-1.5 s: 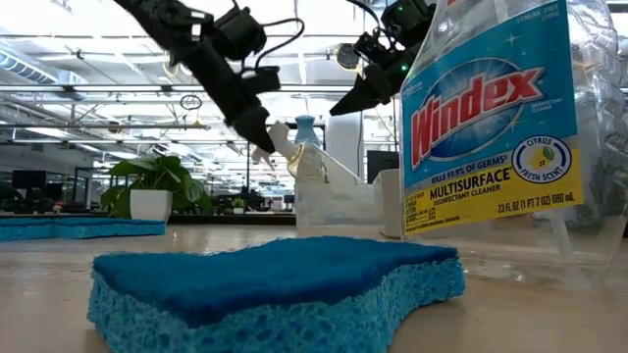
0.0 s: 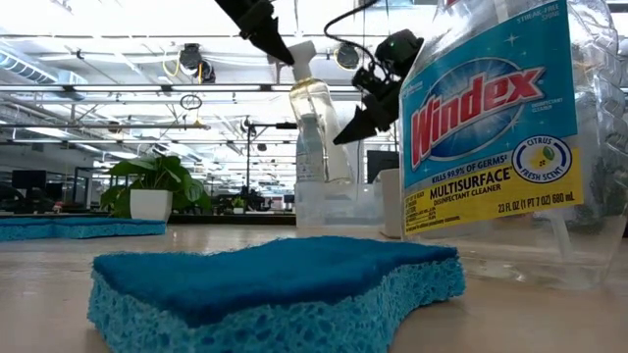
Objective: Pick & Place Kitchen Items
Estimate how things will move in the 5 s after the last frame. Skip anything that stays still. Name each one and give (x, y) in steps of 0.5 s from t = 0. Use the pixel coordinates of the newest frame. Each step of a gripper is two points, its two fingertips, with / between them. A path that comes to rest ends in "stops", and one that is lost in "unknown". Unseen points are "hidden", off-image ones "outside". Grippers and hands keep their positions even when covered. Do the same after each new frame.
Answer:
clear spray bottle with white nozzle: (318, 120) (314, 134) (310, 148) (308, 160) (310, 161) stops
Windex spray bottle: (514, 123) (514, 123) (514, 123) (514, 123) (514, 123) (514, 123) (514, 123) (514, 123) (514, 123) (494, 121) (461, 119)
translucent plastic bin: (339, 209) (335, 209) (330, 210) stops
robot's left gripper: (291, 61)/(292, 61) (298, 56)/(299, 55) (299, 78)/(301, 77) (295, 97)/(297, 95) (293, 106)/(301, 102) (292, 103)/(302, 98) (281, 59)/(289, 53) (289, 53)/(289, 38) (268, 44)/(268, 25) (279, 10)/outside (279, 5)/outside
robot's right gripper: (334, 147)/(338, 147) (332, 154)/(333, 156) (332, 155)/(333, 157) (331, 153)/(333, 156) (331, 153)/(333, 157) (332, 154)/(334, 157) (357, 130)/(360, 133) (415, 98)/(410, 112) (564, 35)/(523, 81) outside/(576, 116) outside/(477, 6)

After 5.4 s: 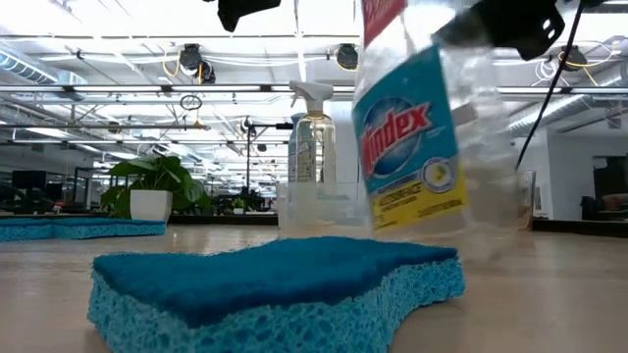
Windex spray bottle: (434, 118) (422, 126) (417, 110) (399, 95) (380, 80) (362, 106) (354, 145) (356, 159) (358, 161) stops
robot's left gripper: (280, 2)/outside (284, 7)/outside (299, 46)/(298, 23) stops
robot's right gripper: (437, 26)/(430, 65) (413, 60)/(417, 79) (415, 52)/(415, 61) outside/(403, 2) (385, 33)/(391, 35) (362, 90)/(367, 91) (350, 134)/(355, 135) (352, 150)/(357, 150) (356, 153)/(362, 154) (355, 133)/(370, 135) (393, 77)/(404, 87)

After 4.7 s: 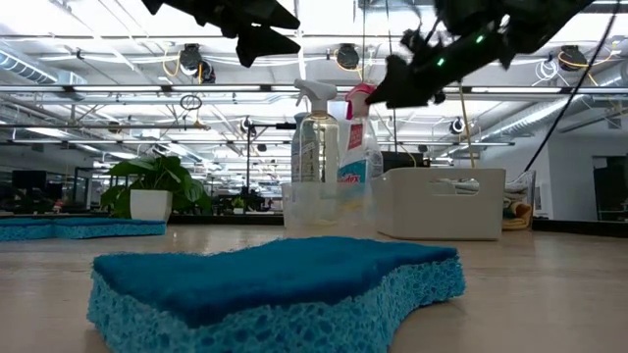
blue sponge: (108, 228) (108, 228) (108, 228) (108, 228) (108, 228) (110, 228) (130, 228) (137, 228) (138, 228) (140, 228) (162, 218)
blue sponge: (15, 229) (15, 229) (15, 229) (15, 229) (15, 229) (16, 229) (37, 231) (54, 231) stops
robot's left gripper: (300, 48)/(299, 26) (300, 48)/(299, 26) (301, 45)/(301, 23) (235, 115)/(238, 94) (38, 135)/(34, 135) outside (7, 232)/outside (129, 191)/(154, 184) (134, 228)/(162, 230) (139, 232)/(163, 239) (150, 233)/(158, 236)
robot's right gripper: (366, 111)/(381, 114) (418, 68)/(424, 85) (454, 36)/(444, 57) (458, 42)/(447, 61) (457, 42)/(446, 60) (454, 31)/(443, 49) (454, 29)/(443, 47) (452, 31)/(442, 50) stops

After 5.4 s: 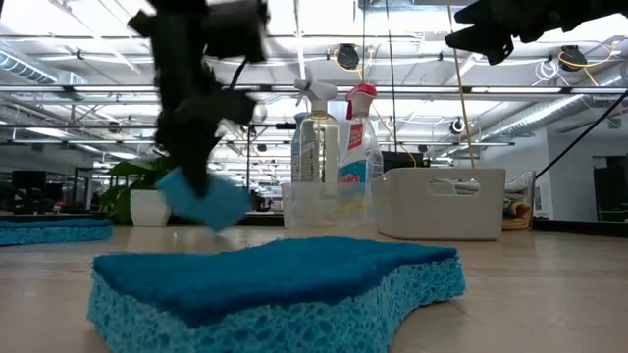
blue sponge: (204, 199) (337, 63) (363, 35) (379, 52) (395, 69) (421, 136) (433, 174) (444, 192) hidden hidden hidden
blue sponge: (51, 231) (51, 231) (51, 231) (51, 231) (51, 231) (51, 231) (51, 231) (51, 231) (51, 231) (51, 231) (70, 232)
robot's left gripper: (196, 200)/(197, 200) (340, 51)/(341, 50) (352, 39)/(352, 37) (352, 40)/(352, 38) (337, 64)/(344, 52) (316, 95)/(331, 84) (319, 93)/(335, 82) (319, 93)/(334, 82) (308, 103)/(321, 95) (161, 174)/(161, 172) outside
robot's right gripper: (451, 34)/(441, 52) (437, 48)/(428, 67) (393, 41)/(383, 60) (378, 40)/(371, 53) (394, 64)/(393, 65) (435, 141)/(435, 141) (429, 193)/(429, 193) (411, 188)/(416, 188) (411, 162)/(413, 171) (424, 136)/(424, 147) (426, 137)/(425, 148)

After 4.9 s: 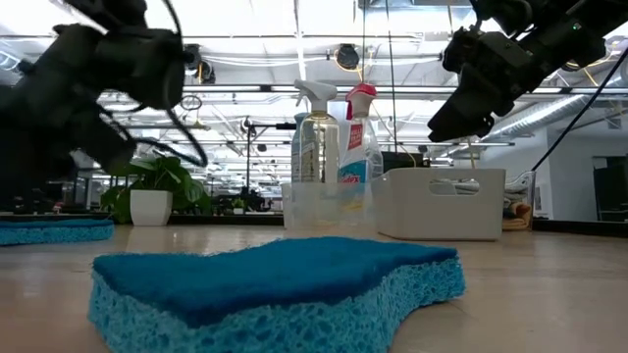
blue sponge: (51, 231) (146, 232) (241, 233) (286, 216) (299, 187) (312, 159) (346, 124) (361, 116) (364, 113) (398, 135) (439, 165)
robot's left gripper: outside (81, 241)/(47, 241) (224, 168)/(232, 160) (245, 219)/(272, 211) (242, 251)/(259, 253) (257, 216)/(257, 217) (338, 141)/(339, 141) (347, 138)/(347, 138) (347, 137)/(348, 137) (298, 136)/(303, 137) (313, 149)/(320, 152)
robot's right gripper: (426, 137)/(425, 148) (426, 137)/(425, 148) (426, 138)/(425, 148) (426, 138)/(425, 148) (426, 138)/(425, 148) (422, 133)/(422, 144) (394, 118)/(394, 130) (368, 121)/(366, 134) (366, 116)/(366, 118) (387, 117)/(387, 117) (434, 172)/(434, 172)

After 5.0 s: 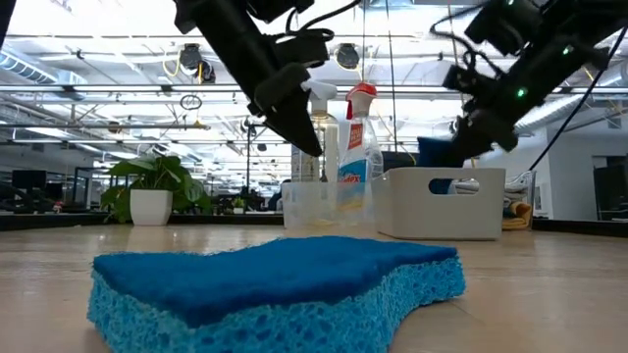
blue sponge: (439, 165) (437, 175) (428, 176) hidden hidden hidden hidden hidden hidden hidden hidden
blue sponge: hidden hidden hidden hidden hidden hidden hidden (20, 236) (162, 236) (210, 235) (212, 231)
white plastic basket: (440, 204) (427, 204) stops
robot's left gripper: (313, 149)/(320, 152) (318, 151)/(326, 153) (319, 151)/(327, 152) (323, 148)/(332, 148) (79, 143)/(53, 123) outside outside outside (191, 222)/(191, 222) (216, 210)/(231, 202) (207, 216)/(232, 211)
robot's right gripper: (434, 172)/(434, 172) (433, 189)/(433, 189) (419, 186)/(420, 185) (415, 132)/(416, 145) (421, 83)/(412, 104) (416, 37)/(406, 58) (417, 35)/(406, 56) (423, 22)/(408, 46) stops

